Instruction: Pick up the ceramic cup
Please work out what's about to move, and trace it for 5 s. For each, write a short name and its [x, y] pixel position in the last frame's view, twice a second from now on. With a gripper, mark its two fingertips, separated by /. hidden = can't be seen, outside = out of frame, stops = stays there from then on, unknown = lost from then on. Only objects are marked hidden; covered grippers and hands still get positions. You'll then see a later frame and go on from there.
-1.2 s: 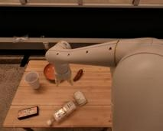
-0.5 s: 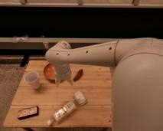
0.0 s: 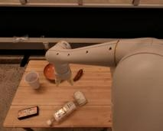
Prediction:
robot's right gripper: [57, 86]/[73, 84] [57, 86]/[73, 84] [57, 86]/[73, 84] [52, 84]/[68, 82] [37, 81]/[53, 78] [31, 81]/[46, 77] [26, 83]/[41, 78] [26, 81]/[41, 76] [27, 80]/[41, 75] [28, 79]/[42, 75] [28, 79]/[42, 75]

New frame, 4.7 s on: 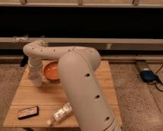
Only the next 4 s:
translucent white cup: [35, 78] [35, 78] [35, 78] [35, 78] [35, 78] [36, 79] [35, 77] [34, 72] [34, 71]
robot's right gripper: [28, 79]/[42, 75] [28, 78]/[42, 75] [29, 78]/[44, 75] [30, 79]/[44, 75] [35, 79]/[44, 76] [41, 77]/[42, 77] [40, 74]/[41, 74] [40, 69]/[41, 68] [40, 68]/[41, 68]

